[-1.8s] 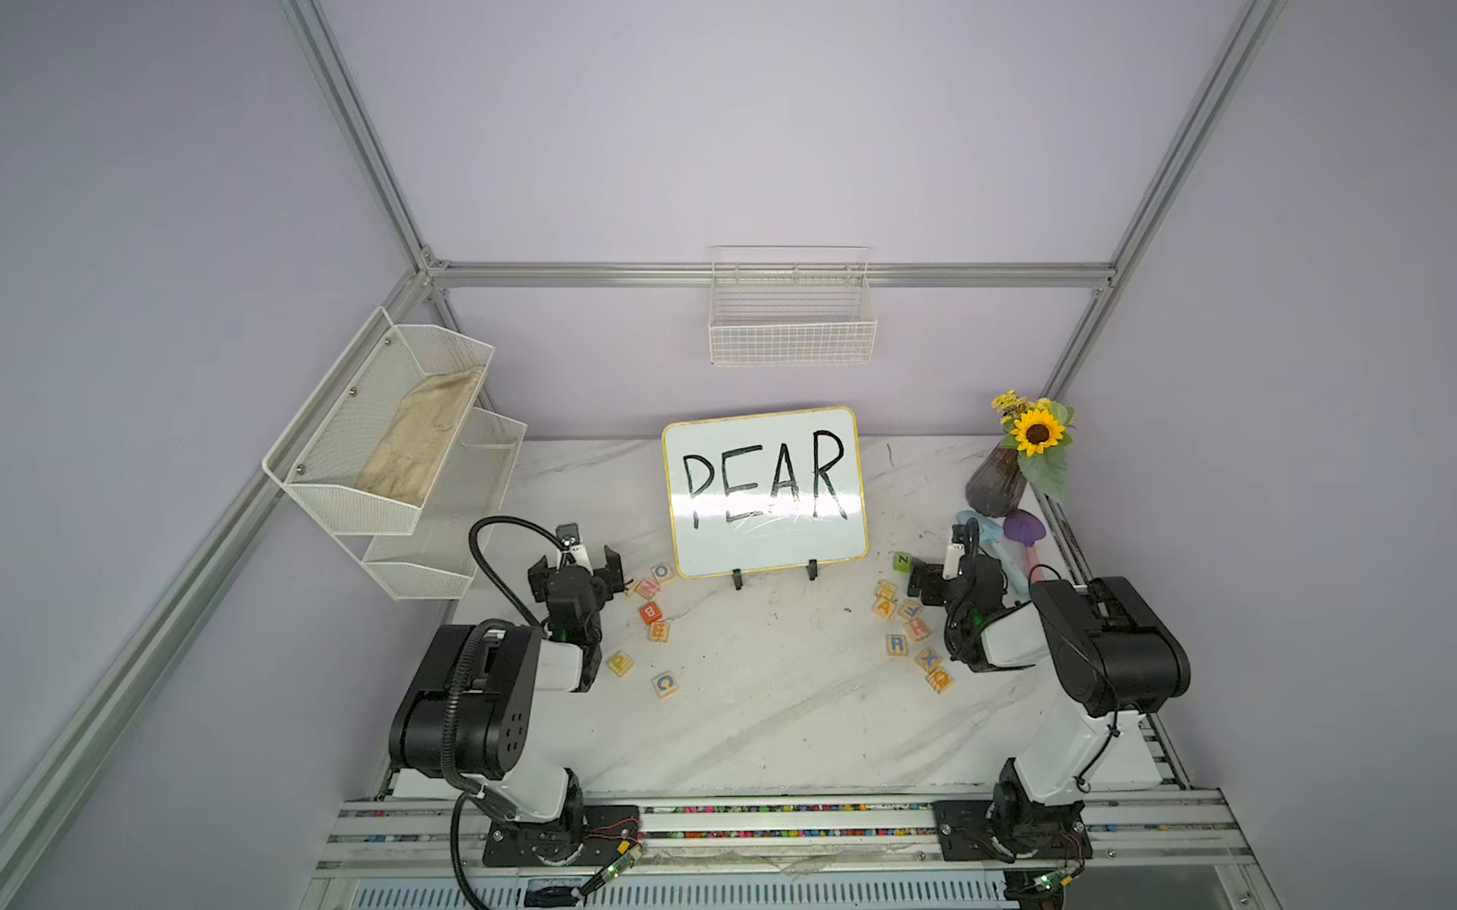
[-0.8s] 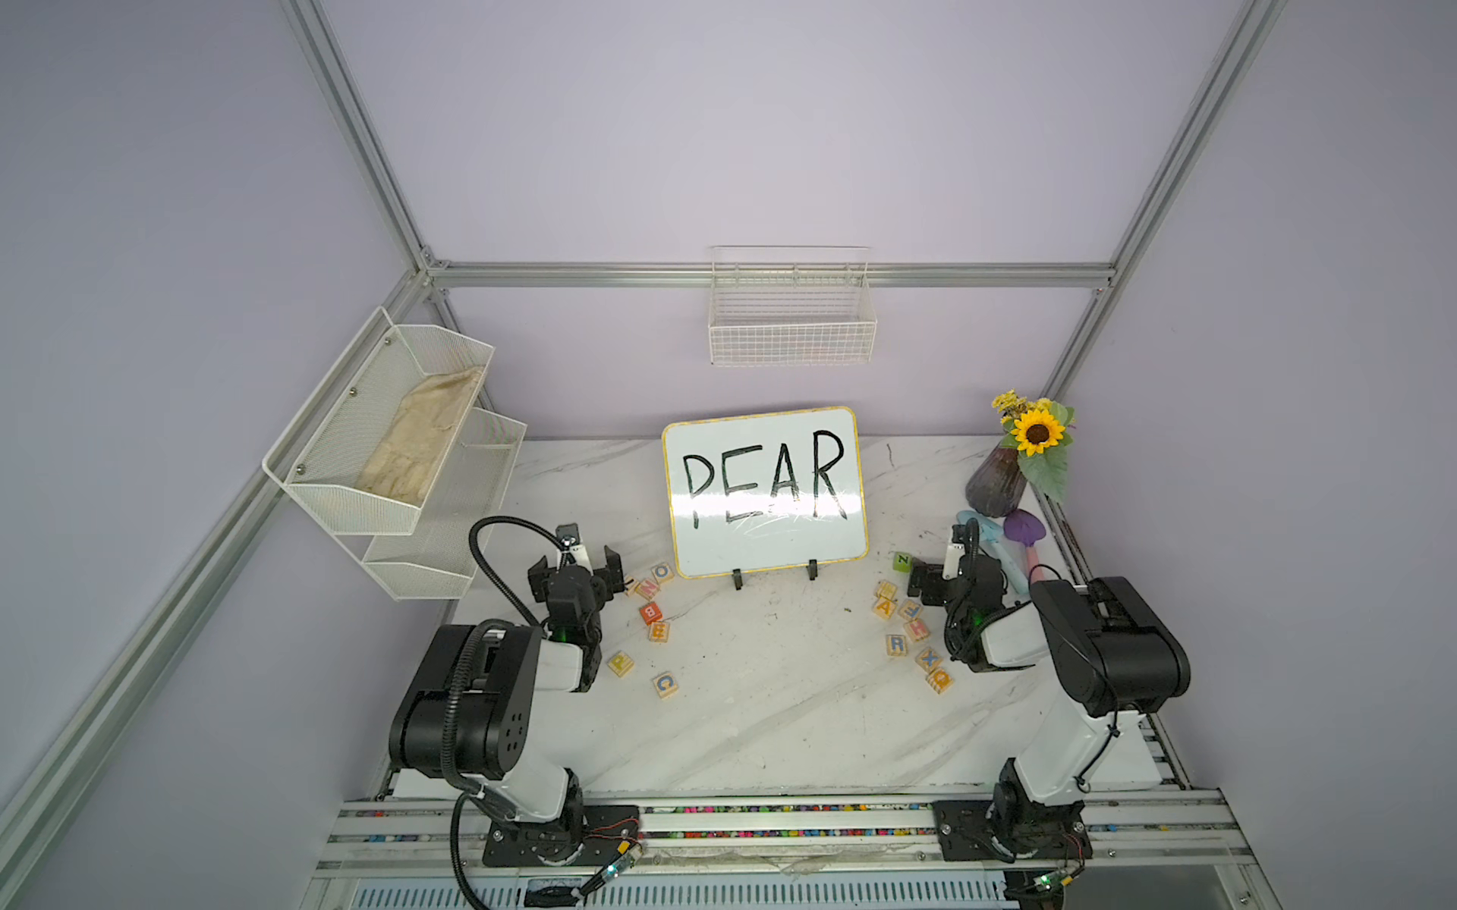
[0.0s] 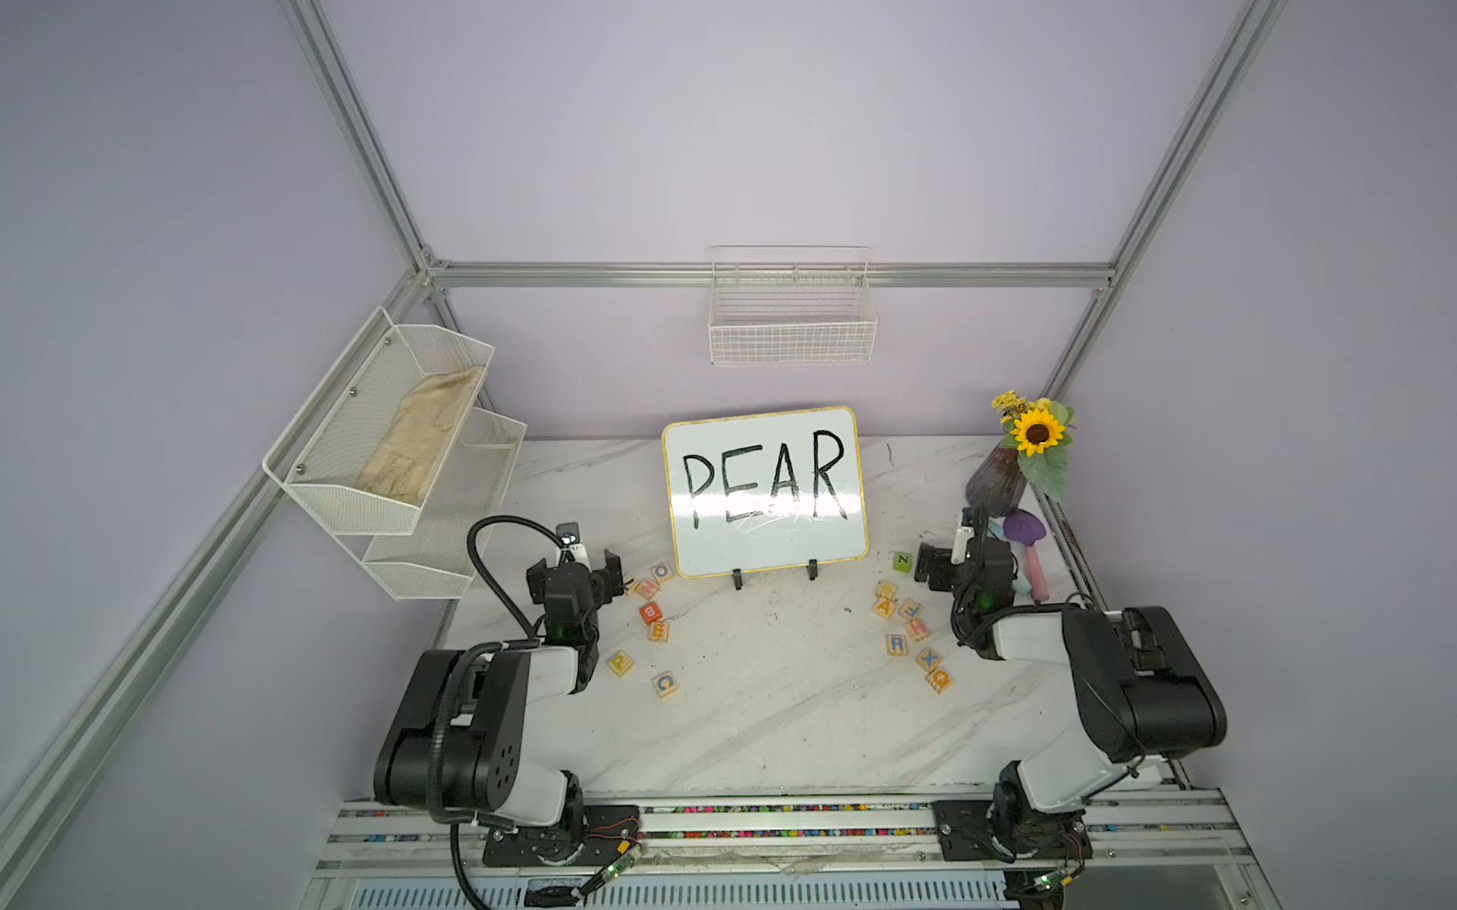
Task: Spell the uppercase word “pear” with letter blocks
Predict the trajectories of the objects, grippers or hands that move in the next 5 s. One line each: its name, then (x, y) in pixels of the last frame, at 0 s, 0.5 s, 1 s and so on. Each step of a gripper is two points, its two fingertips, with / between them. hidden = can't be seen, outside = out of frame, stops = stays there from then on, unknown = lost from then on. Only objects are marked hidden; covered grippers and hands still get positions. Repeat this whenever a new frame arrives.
robot's left gripper: (548, 559)/(605, 552) (600, 512)/(656, 502) (678, 553)/(721, 536) (633, 599)/(684, 570) (585, 647)/(630, 601) (607, 676)/(648, 629) (604, 678)/(642, 634) (604, 686)/(640, 644) stops
robot's right gripper: (924, 546)/(975, 550) (864, 507)/(914, 510) (777, 565)/(820, 572) (755, 565)/(799, 569) (719, 563)/(762, 550) (652, 624)/(682, 585) (664, 633)/(694, 591) (672, 678)/(702, 626) (674, 672)/(706, 621) (673, 676)/(705, 626) (669, 699)/(698, 648)

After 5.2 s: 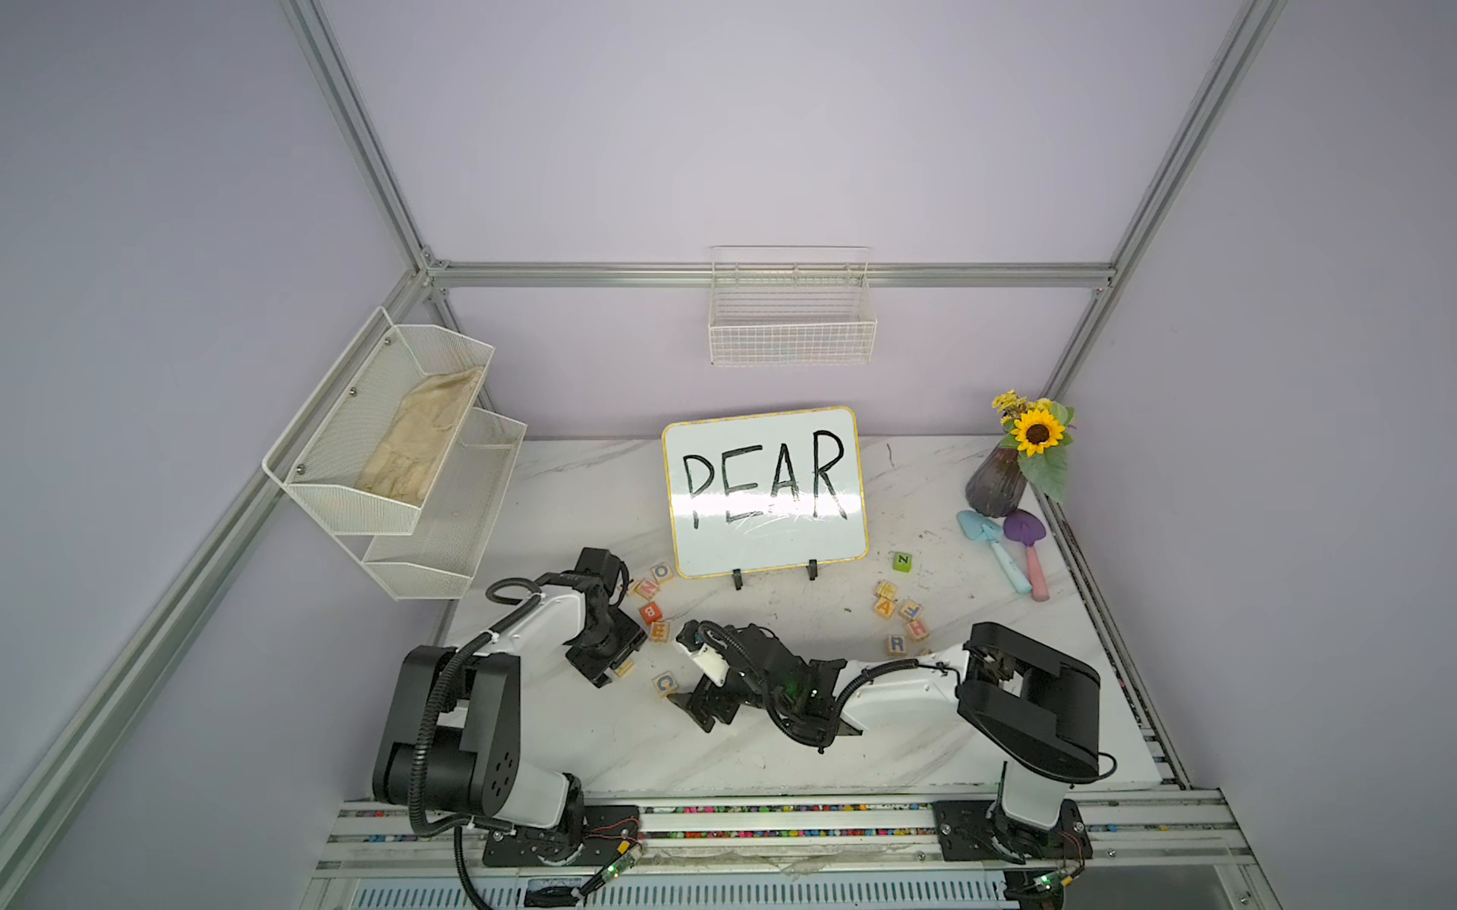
wooden block with yellow P: (619, 664) (619, 664) (619, 664) (617, 669) (617, 669) (617, 667) (617, 667) (629, 656) (665, 632) hidden hidden
robot's left gripper: (612, 679)/(636, 651) (614, 675)/(633, 654) (614, 675)/(631, 656) (610, 677)/(625, 663) (610, 677)/(624, 663) (611, 676)/(627, 660) (612, 674)/(626, 659) (609, 669)/(623, 656) (659, 629)/(675, 623) (696, 639)/(712, 636) (710, 640)/(726, 638)
robot's right gripper: (669, 700)/(698, 648) (670, 697)/(700, 646) (671, 698)/(701, 648) (672, 695)/(703, 647) (673, 692)/(705, 644) (674, 690)/(706, 643) (673, 689)/(706, 642) (676, 677)/(711, 631) (712, 597)/(758, 561) (781, 573)/(835, 547) (795, 573)/(850, 549)

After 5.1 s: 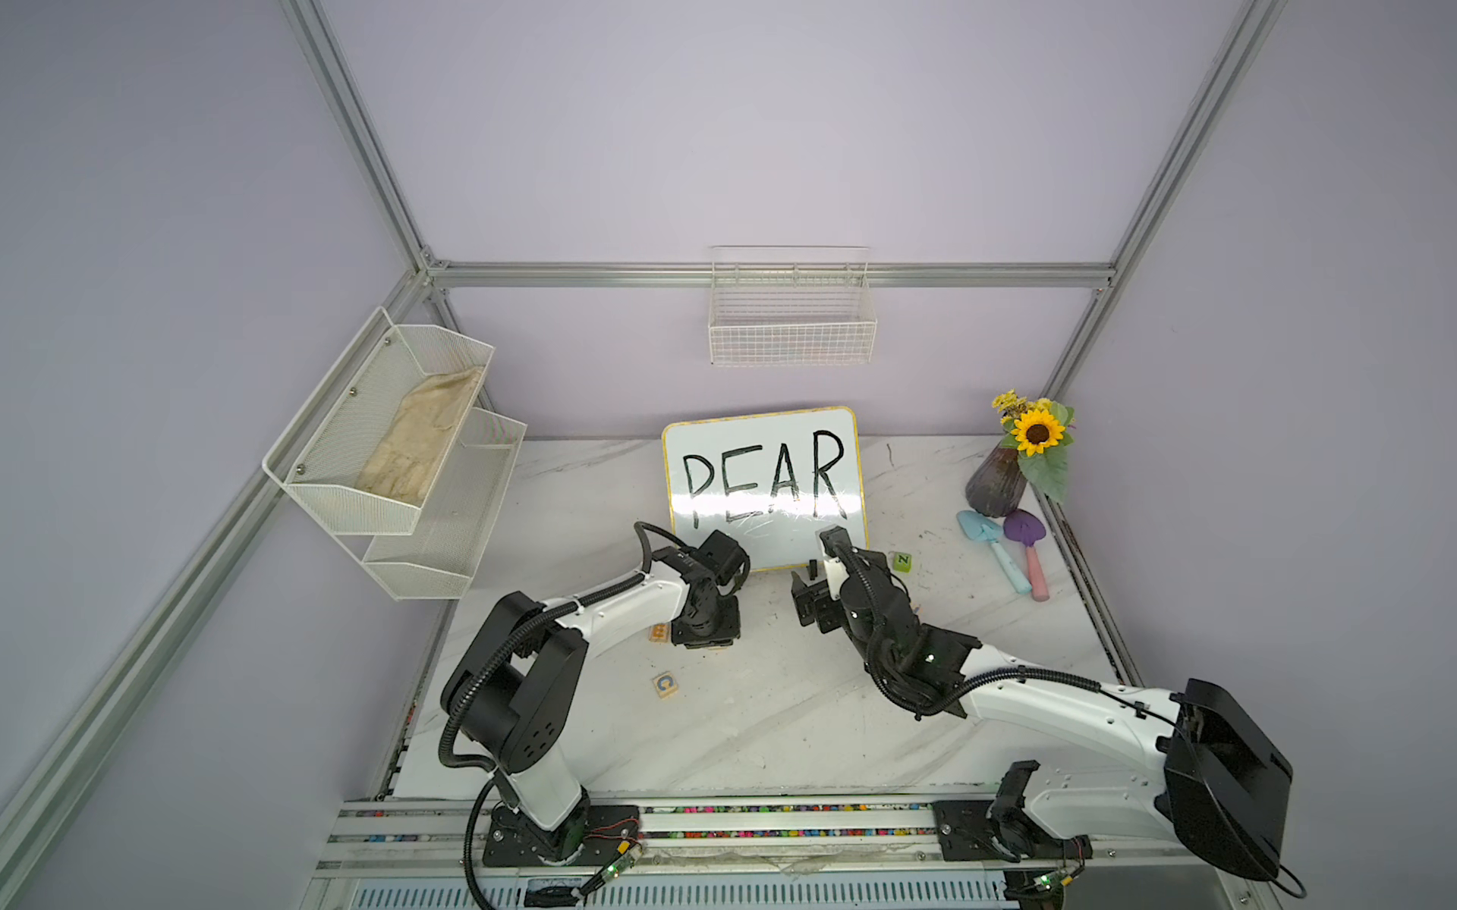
robot's left gripper: (711, 642)/(727, 640) (713, 650)/(728, 649) (712, 651)/(730, 650) (708, 651)/(733, 649) (698, 643)/(736, 638) (673, 630)/(714, 624) (648, 617)/(687, 616) (649, 623)/(685, 622) (647, 639)/(679, 637) stops
robot's right gripper: (794, 574)/(849, 551) (793, 574)/(849, 551) (792, 576)/(847, 553) (790, 579)/(844, 555) (785, 583)/(838, 559) (781, 579)/(834, 555) (771, 582)/(822, 558) (741, 596)/(788, 565) (699, 625)/(742, 586) stops

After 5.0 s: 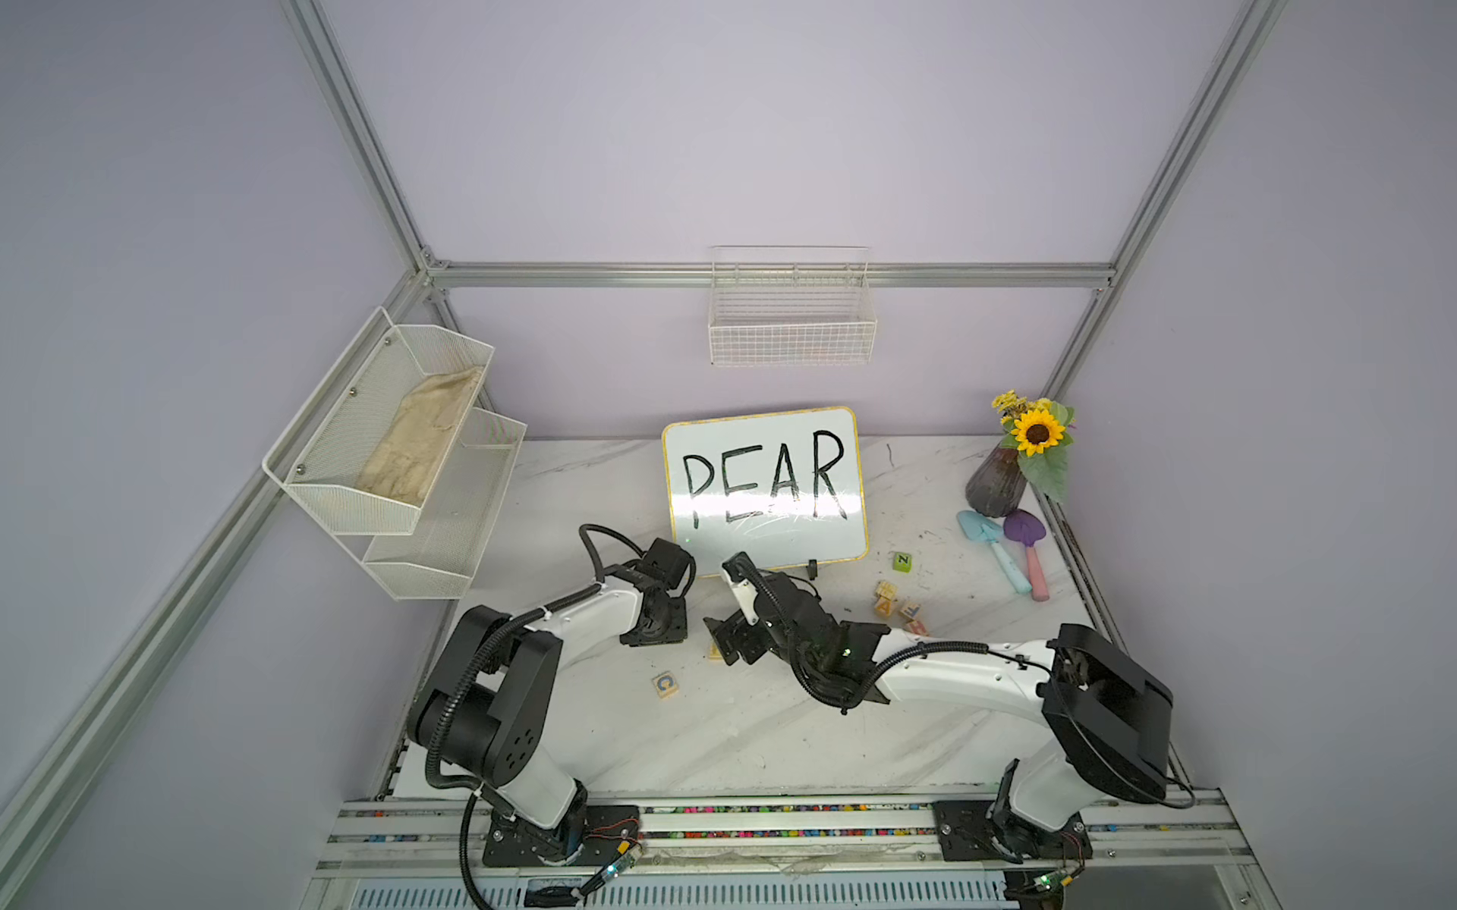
robot's left gripper: (650, 633)/(673, 631) (651, 634)/(671, 632) (651, 634)/(672, 633) (653, 637)/(675, 636) (654, 639)/(675, 639) (657, 638)/(673, 638) (653, 644)/(669, 643) (691, 629)/(707, 629) (731, 635)/(746, 633) (738, 650)/(754, 650) (739, 655)/(754, 654)
robot's right gripper: (705, 622)/(750, 585) (706, 621)/(750, 584) (707, 620)/(751, 583) (707, 620)/(752, 583) (707, 619)/(752, 583) (707, 619)/(752, 583) (717, 617)/(763, 581) (756, 607)/(807, 574) (785, 609)/(839, 579) stops

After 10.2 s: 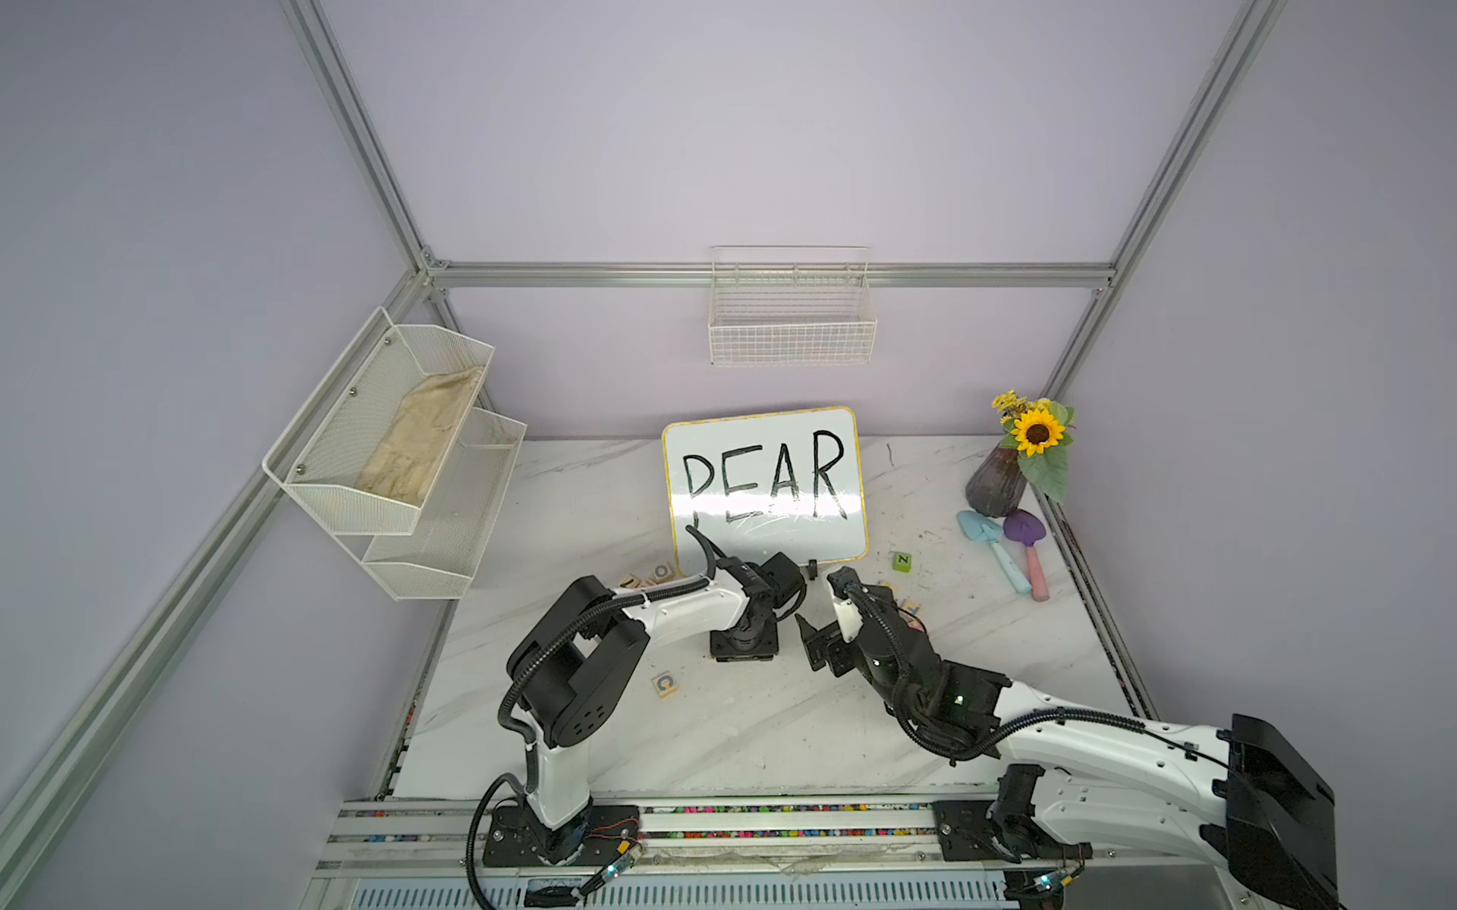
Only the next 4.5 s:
robot's left gripper: (733, 655)/(758, 654) (732, 654)/(758, 653) (739, 636)/(769, 635) (739, 612)/(775, 612) (735, 563)/(792, 559) (720, 553)/(770, 546) (698, 532)/(751, 532) stops
robot's right gripper: (798, 616)/(851, 586) (797, 617)/(850, 586) (800, 614)/(853, 584) (828, 588)/(885, 571) (853, 556)/(912, 561) (845, 574)/(899, 588) (870, 590)/(912, 610) (865, 592)/(900, 610) stops

